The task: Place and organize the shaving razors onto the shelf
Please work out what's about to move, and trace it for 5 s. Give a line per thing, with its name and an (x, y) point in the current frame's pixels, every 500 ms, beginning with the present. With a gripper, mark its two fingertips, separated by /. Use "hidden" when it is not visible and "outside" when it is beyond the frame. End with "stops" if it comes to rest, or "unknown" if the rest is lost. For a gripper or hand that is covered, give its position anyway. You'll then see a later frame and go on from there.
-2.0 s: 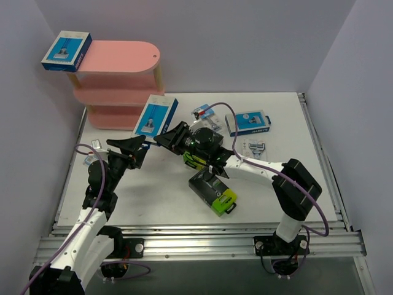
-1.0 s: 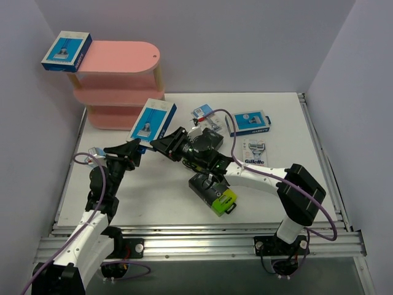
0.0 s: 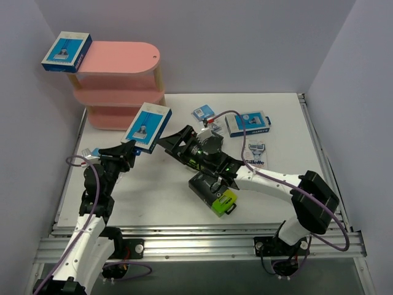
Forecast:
blue and white razor box: (147, 128) (142, 104) (116, 73) (106, 62) (104, 57) stops
robot's left gripper: (136, 145)/(133, 140) (129, 120)/(128, 114) (98, 77)/(98, 69) (95, 79)/(94, 71) (96, 74)/(96, 66) (96, 76)/(96, 65) (97, 84)/(97, 64) (91, 78)/(95, 59) (81, 87)/(89, 67) (83, 120)/(102, 108) (103, 139)/(125, 135)
robot's right gripper: (157, 140)/(166, 148) (193, 134)/(201, 143) (208, 133)/(218, 144) (211, 133)/(220, 144) (216, 133)/(224, 144) (219, 135)/(226, 146) (220, 139)/(227, 150) (219, 143)/(227, 154) (220, 144)/(228, 154) (215, 105)/(222, 109) (169, 89)/(180, 88)

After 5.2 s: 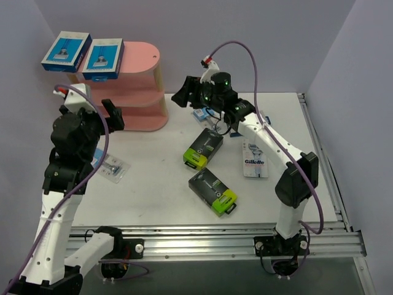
robot's left gripper: (94, 110)/(119, 107) (88, 48)/(116, 48) (98, 49)/(123, 52) (106, 58)/(129, 63) (98, 59)/(122, 64) (98, 57)/(121, 62) (94, 54)/(116, 59) (90, 51)/(112, 56) (91, 51)/(111, 54) stops
robot's right gripper: (172, 98)/(185, 98) (194, 136)/(210, 134) (201, 157)/(215, 156) (206, 158)/(218, 156) (206, 159)/(218, 157) (206, 159)/(219, 157) (206, 160)/(219, 159) stops

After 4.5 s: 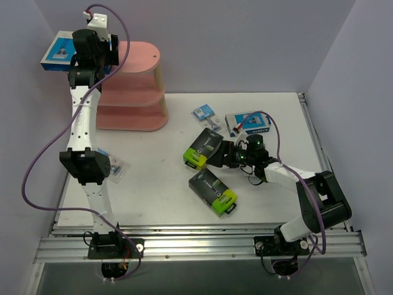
robot's left gripper: (94, 50)/(114, 52) (93, 50)/(113, 52) (89, 50)/(113, 51) (85, 40)/(110, 39) (140, 88)/(163, 93) (160, 120)/(179, 126) (160, 128)/(177, 129) (165, 128)/(180, 127) (167, 128)/(181, 127) stops
robot's right gripper: (207, 161)/(219, 161) (207, 161)/(219, 162) (207, 162)/(219, 162) (207, 160)/(219, 160) (212, 150)/(227, 151) (229, 134)/(247, 140) (264, 121)/(278, 132) (274, 121)/(284, 134) (273, 117)/(280, 127) (272, 116)/(277, 124) (266, 119)/(269, 123)

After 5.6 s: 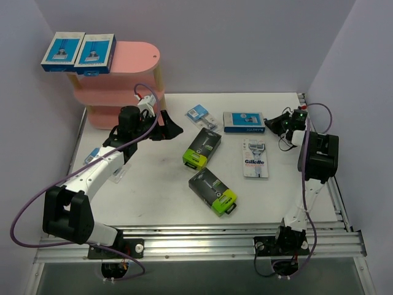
blue razor box with round sticker: (244, 122) (242, 120) (238, 124) (220, 155) (208, 184) (207, 199) (207, 193) (198, 180) (166, 142) (142, 120) (139, 130)
robot's left gripper: (168, 130)/(182, 129) (162, 128)/(178, 129) (161, 123)/(177, 129) (177, 131)/(189, 151) (189, 140)/(191, 167) (208, 174)/(204, 199) (202, 177)/(202, 190) (194, 181)/(195, 190) (149, 140)/(156, 144) (129, 129)/(128, 127) (126, 139)/(123, 139)
robot's right gripper: (264, 121)/(265, 123) (258, 90)/(259, 91) (247, 103)/(248, 103) (217, 145)/(218, 144) (207, 172)/(208, 170) (207, 180)/(207, 178) (208, 181)/(208, 179) (204, 179)/(210, 165) (214, 147)/(229, 143) (190, 152)/(196, 151) (172, 146)/(178, 146)

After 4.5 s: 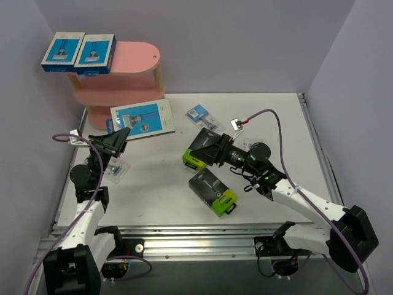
blue razor box with round sticker: (142, 120) (139, 130) (144, 136) (147, 142) (153, 143) (162, 140) (166, 144) (167, 145) stops
robot's left gripper: (129, 129)/(128, 127) (126, 139)/(123, 139) (132, 146)/(129, 145) (139, 153)/(135, 150) (143, 156)/(142, 153) (145, 156)/(150, 155) (146, 156)/(152, 156) (147, 157)/(152, 157) stops
robot's right gripper: (190, 152)/(196, 151) (172, 146)/(178, 146) (166, 142)/(171, 140) (166, 142)/(168, 142) (168, 143)/(170, 143) (183, 133)/(185, 134) (183, 140)/(185, 139) (185, 138)/(186, 138) (187, 137)/(189, 137) stops

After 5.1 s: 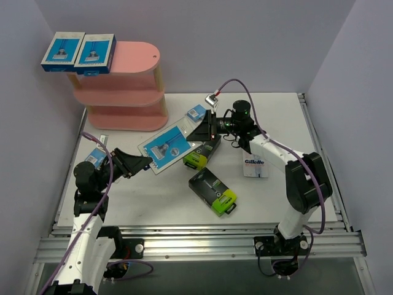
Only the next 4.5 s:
blue razor box with round sticker: (170, 145) (170, 144) (170, 141) (157, 115) (149, 80) (141, 57) (134, 57) stops
robot's left gripper: (149, 158)/(151, 157) (148, 154)/(149, 153) (146, 152)/(147, 149) (137, 132)/(136, 128) (128, 91)/(128, 87) (132, 80)/(133, 74) (129, 78)/(130, 71) (130, 75)/(130, 68) (128, 73)/(129, 64) (129, 77)/(131, 61)
robot's right gripper: (187, 138)/(188, 139) (193, 125)/(195, 128) (212, 120)/(213, 125) (216, 127)/(217, 134) (212, 138)/(212, 149) (212, 140)/(211, 156) stops

